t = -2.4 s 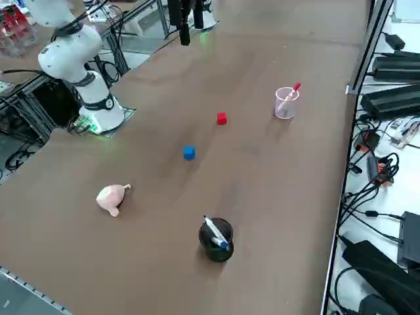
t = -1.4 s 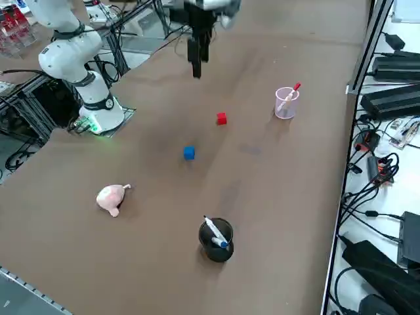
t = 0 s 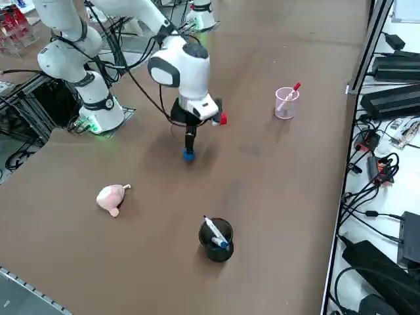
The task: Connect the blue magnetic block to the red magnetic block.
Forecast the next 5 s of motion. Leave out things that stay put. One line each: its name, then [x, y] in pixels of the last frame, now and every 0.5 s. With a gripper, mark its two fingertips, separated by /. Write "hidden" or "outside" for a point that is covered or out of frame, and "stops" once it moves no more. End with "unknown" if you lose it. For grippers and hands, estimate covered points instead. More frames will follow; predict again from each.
blue magnetic block: [189, 153] [189, 153] [192, 151] [197, 149] [203, 149] [209, 149] [213, 150] stops
gripper: [189, 153]/[193, 137] [187, 158]/[190, 142] [187, 159]/[189, 148] [193, 156]/[195, 148] [204, 150]/[208, 142] [209, 152]/[213, 144] [210, 155]/[216, 141] [219, 125]/[224, 109] [227, 115]/[227, 100] [224, 118]/[222, 104] [223, 123]/[220, 109]

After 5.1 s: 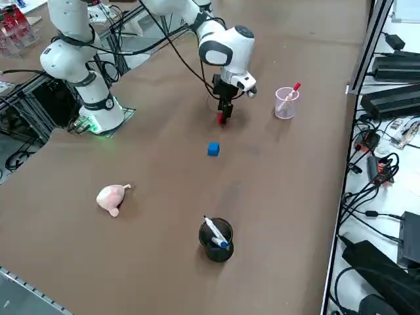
red magnetic block: [222, 119] [223, 119] [224, 118] [224, 116] [222, 125] [219, 134] [217, 140] stops
gripper: [223, 123]/[220, 110] [221, 124]/[220, 117] [222, 121]/[224, 114] [218, 120]/[227, 116] [218, 127]/[229, 127] [214, 138]/[225, 139] [213, 142]/[224, 144] [212, 143]/[223, 145] [208, 139]/[229, 143] [207, 121]/[230, 124] [209, 96]/[234, 88]

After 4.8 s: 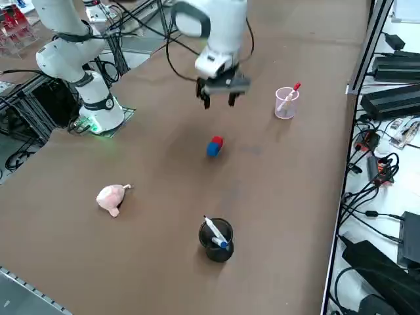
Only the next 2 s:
gripper: [206, 107]/[231, 105] [211, 89]/[232, 76] [203, 74]/[218, 57] [203, 55]/[216, 40] [200, 44]/[212, 29]

